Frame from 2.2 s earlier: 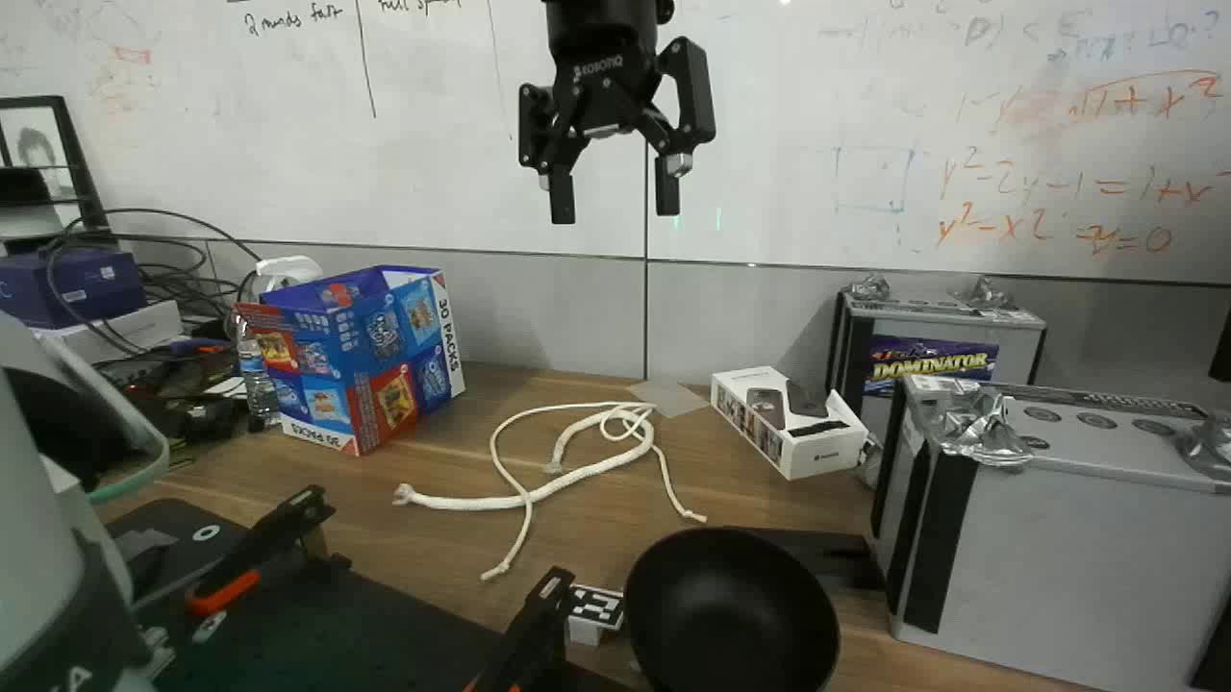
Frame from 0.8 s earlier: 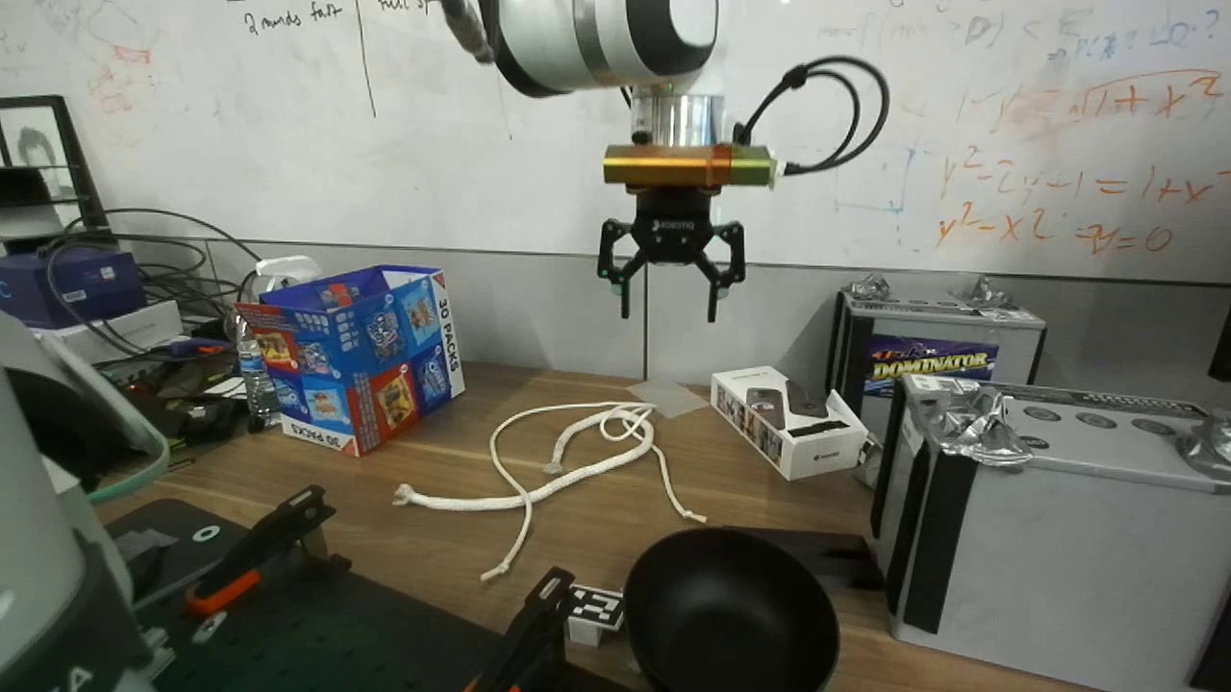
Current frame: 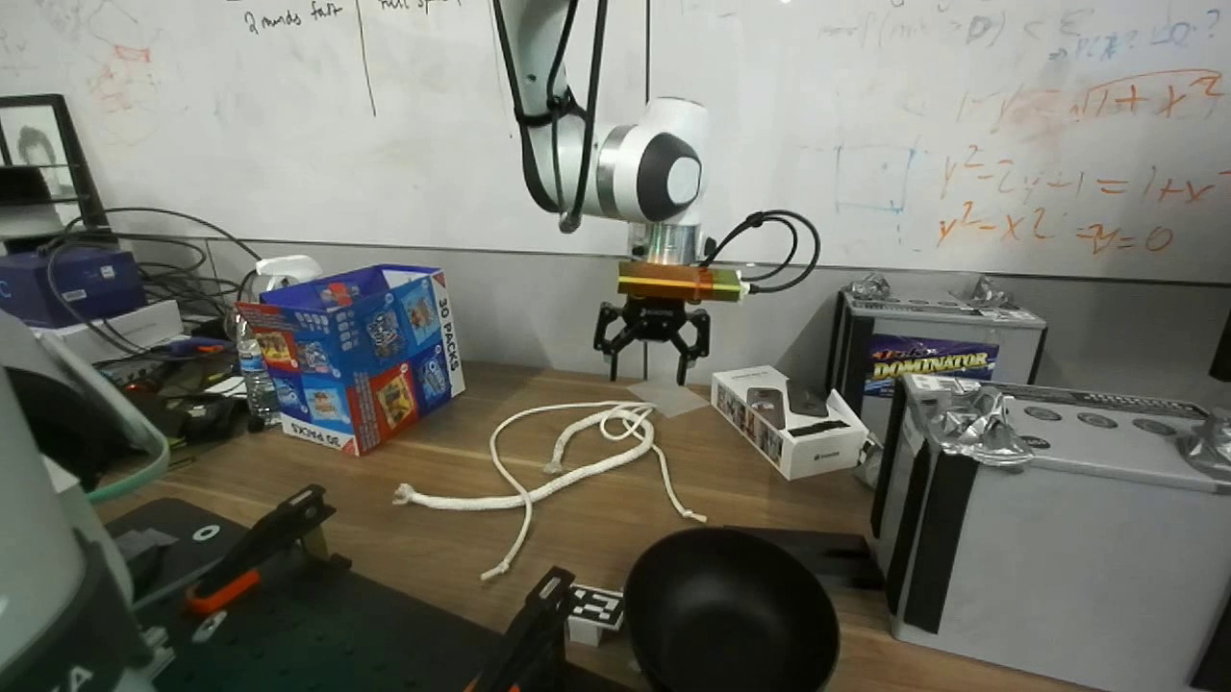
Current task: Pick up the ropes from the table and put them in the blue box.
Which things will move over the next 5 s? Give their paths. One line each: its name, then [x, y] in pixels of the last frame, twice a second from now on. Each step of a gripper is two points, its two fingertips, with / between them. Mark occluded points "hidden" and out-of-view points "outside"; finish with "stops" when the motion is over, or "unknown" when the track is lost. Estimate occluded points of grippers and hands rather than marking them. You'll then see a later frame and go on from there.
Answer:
thick white rope: [541, 465] [541, 465] [541, 465] [541, 465] [541, 465] [540, 464] [539, 463] [503, 473] [460, 467] [430, 395] [374, 273]
thin white rope: [583, 471] [583, 471] [583, 471] [583, 471] [583, 471] [583, 470] [584, 469] [570, 472] [528, 464] [456, 420] [401, 329]
gripper: [677, 384]/[616, 381] [651, 410]/[593, 404] [647, 416]/[591, 414] [666, 418]/[612, 419] [667, 428]/[613, 428] [667, 432]/[613, 432] [656, 430]/[630, 431] [637, 433]/[630, 433] [553, 406]/[546, 405] [474, 300]/[466, 297] [407, 158]/[398, 154]

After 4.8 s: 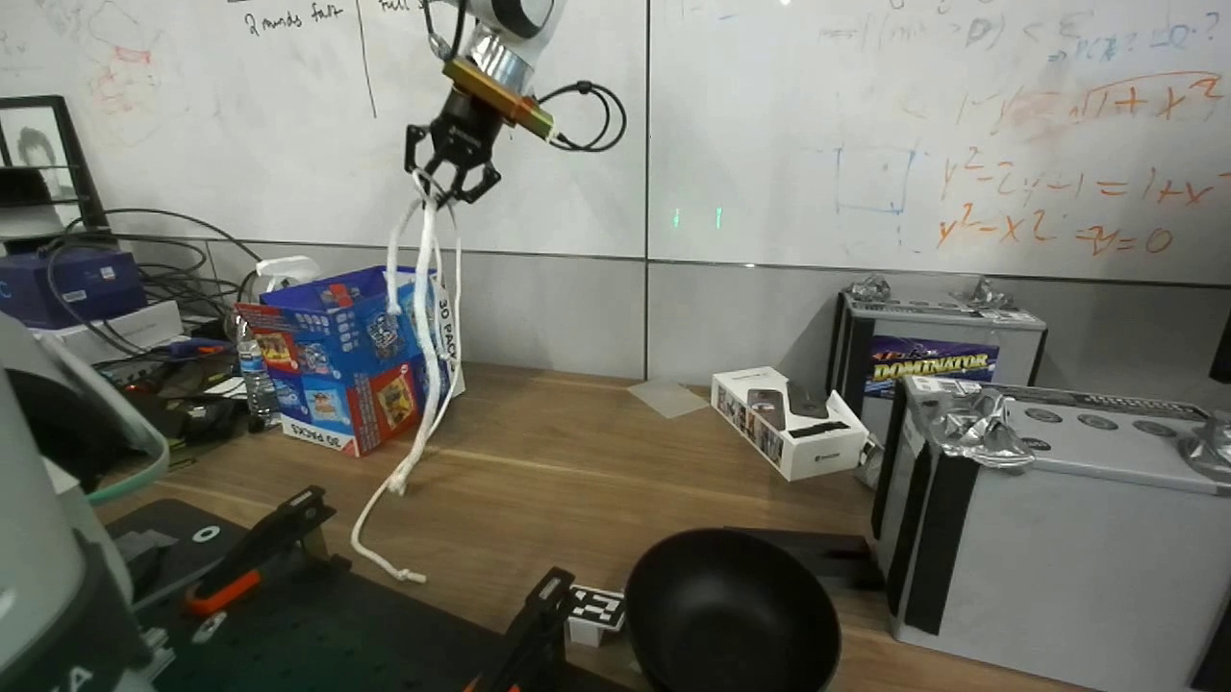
thick white rope: [413, 327] [314, 192] [278, 143] [357, 152] [375, 179] [335, 193] [317, 215] [323, 232] [343, 251] [346, 296] hidden
thin white rope: [413, 381] [381, 251] [359, 213] [403, 222] [420, 238] [395, 251] [390, 268] [397, 285] [416, 305] [446, 352] [450, 354]
gripper: [433, 217]/[425, 213] [349, 71]/[339, 65] [288, 6]/[278, 1] [374, 35]/[365, 32] [392, 81]/[383, 78] [348, 116]/[339, 112] [329, 156]/[320, 152] [340, 187]/[331, 184] [364, 205]/[356, 202] [377, 210]/[348, 198] [412, 198]/[353, 176]

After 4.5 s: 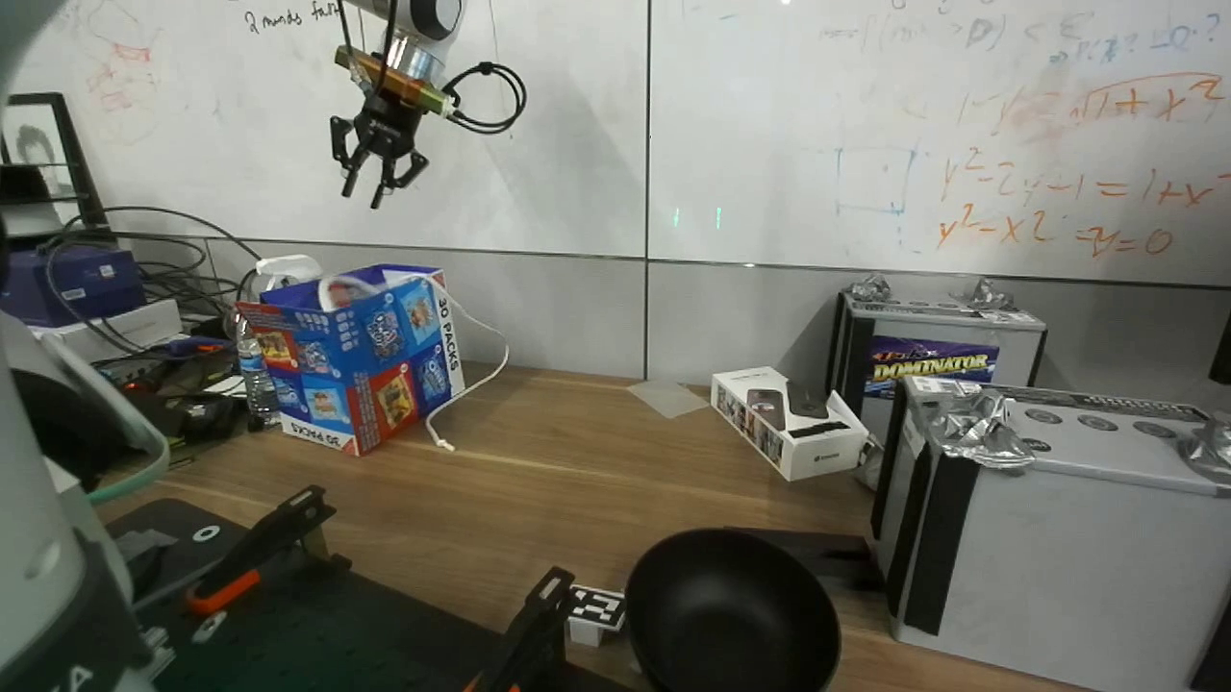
gripper: [376, 210]/[349, 199] [408, 199]/[350, 177] [465, 214]/[409, 192] [494, 285]/[434, 268] [490, 340]/[424, 336] [459, 362]/[396, 373] [452, 377]/[392, 400] [454, 397]/[397, 420] [465, 419]/[409, 441] [470, 429]/[415, 451] [473, 432]/[420, 453]

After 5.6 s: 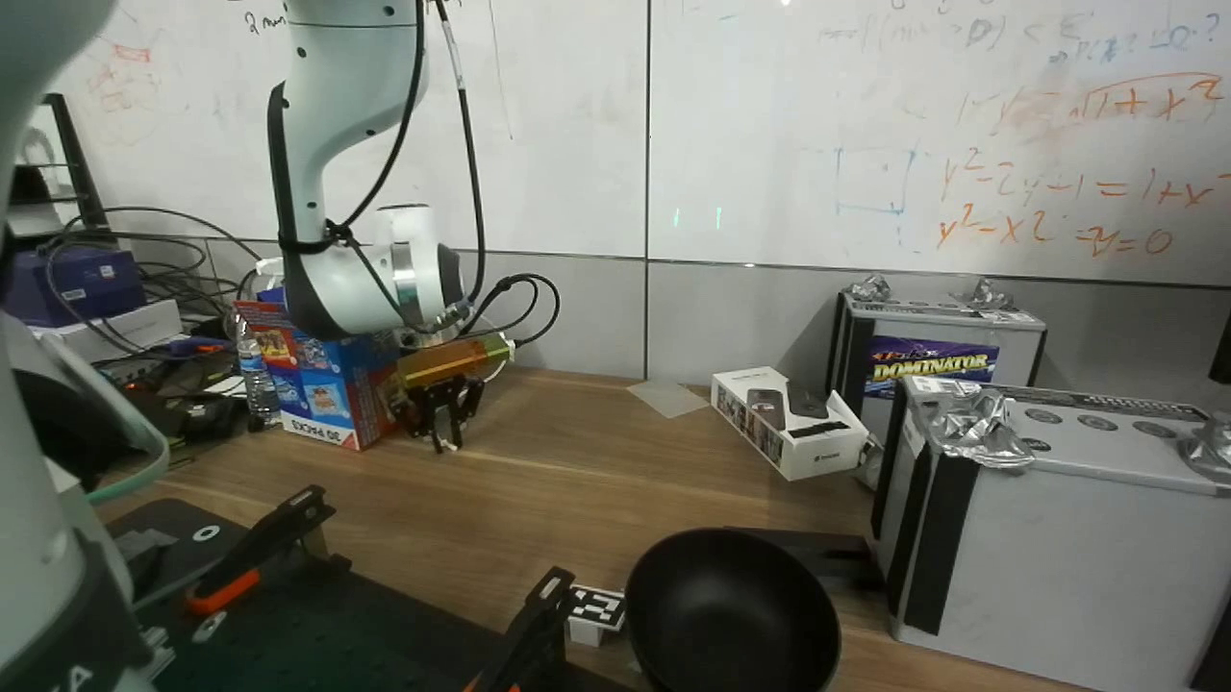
thin white rope: [458, 356] [458, 353] [454, 336] [439, 304] [401, 223] [366, 176] [347, 171] [317, 168] [308, 181] [341, 218] [350, 249]
gripper: [456, 444]/[438, 451] [453, 439]/[447, 441] [460, 350]/[454, 352] [457, 215]/[451, 217] [356, 67]/[349, 70] outside outside outside outside [257, 53]/[251, 52] [266, 94]/[259, 94]

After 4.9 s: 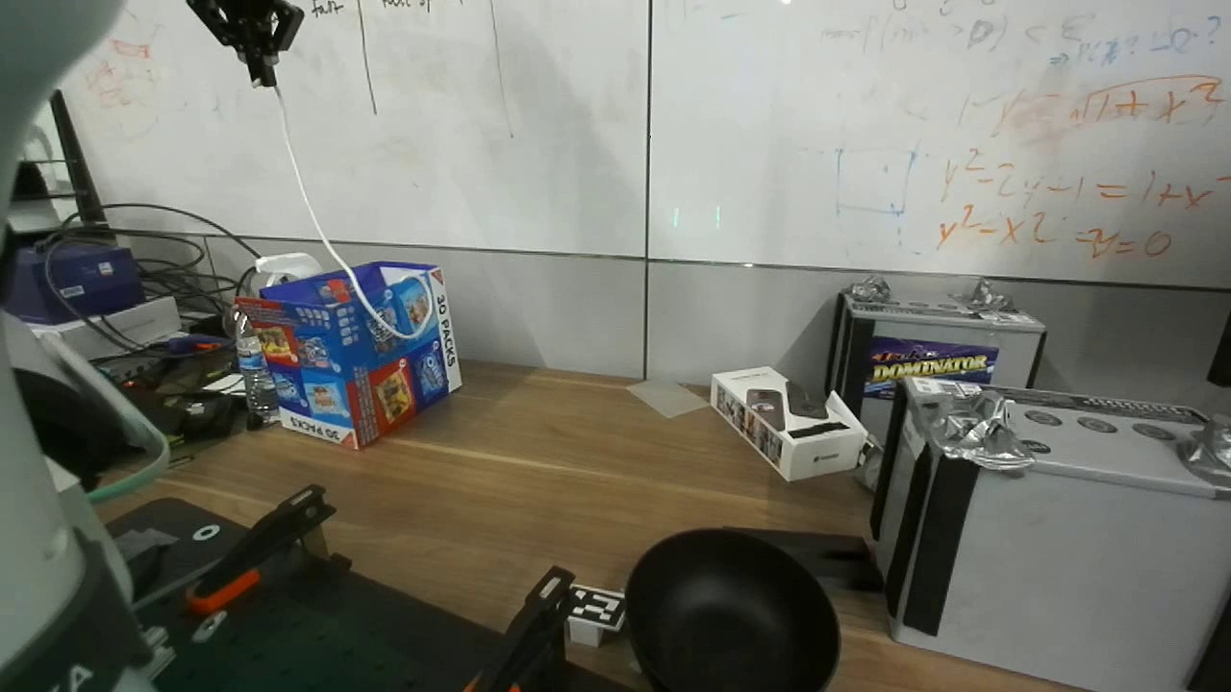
thin white rope: [350, 240] [348, 273] [357, 290] [366, 306] [374, 311] stops
gripper: [271, 87]/[264, 86] [235, 141]/[228, 139] [255, 238]/[248, 236] [269, 283]/[262, 281] [283, 305]/[276, 304] [298, 313]/[291, 311] [339, 299]/[297, 290] [402, 241]/[338, 228] [457, 276]/[389, 265] [468, 359]/[402, 345] [463, 420]/[414, 394]

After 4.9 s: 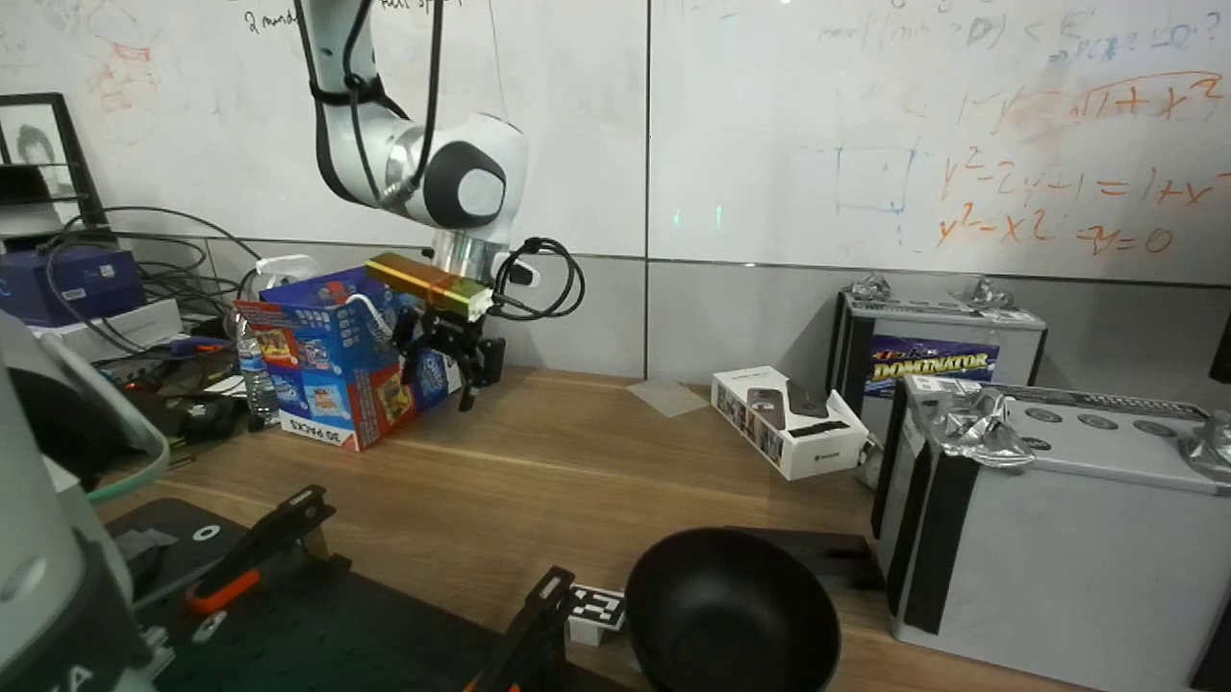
thin white rope: [381, 311] [381, 311] [381, 311] [382, 310] [389, 303] [395, 296] [398, 289] [398, 284] [402, 284] stops
gripper: [464, 410]/[410, 387] [462, 424]/[425, 392] [455, 420]/[430, 381] [406, 421]/[388, 378] [406, 379]/[392, 334] [400, 317]/[389, 269] [362, 294]/[349, 243] [299, 290]/[277, 239] [347, 287]/[303, 245] [391, 278]/[339, 245] [438, 311]/[388, 286]

